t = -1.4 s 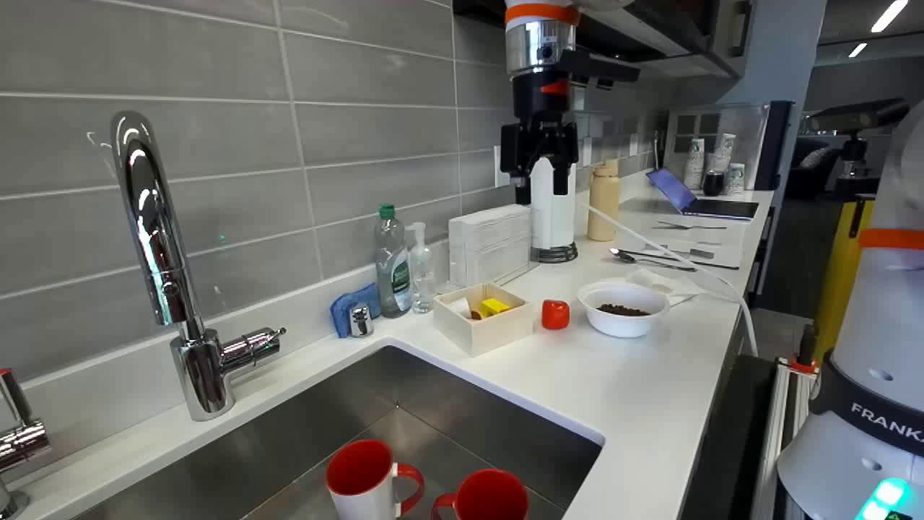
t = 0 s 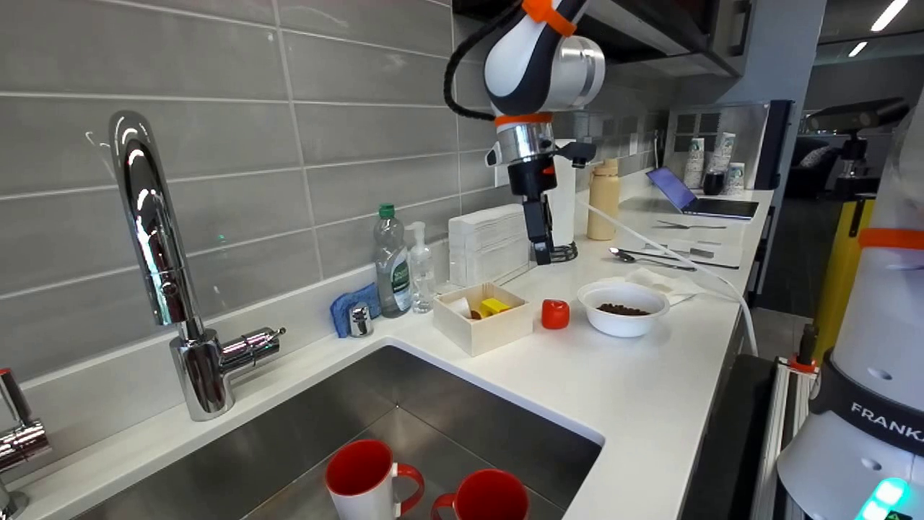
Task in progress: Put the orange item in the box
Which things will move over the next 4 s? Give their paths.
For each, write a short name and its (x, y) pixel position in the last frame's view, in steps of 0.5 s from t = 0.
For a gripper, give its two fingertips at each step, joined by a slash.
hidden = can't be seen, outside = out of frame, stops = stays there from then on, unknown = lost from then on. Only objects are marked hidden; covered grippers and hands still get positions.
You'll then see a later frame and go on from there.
orange-red toy pepper: (556, 315) (556, 315) (556, 315) (555, 315) (553, 311) (538, 293) (507, 274) (489, 293) (482, 313)
gripper: (549, 251)/(546, 263) (545, 280)/(544, 295) (549, 295)/(548, 311) (552, 308)/(552, 319) (553, 309)/(553, 313) (539, 291)/(539, 295) (504, 268)/(503, 272) (494, 270)/(494, 278) (498, 262)/(493, 279)

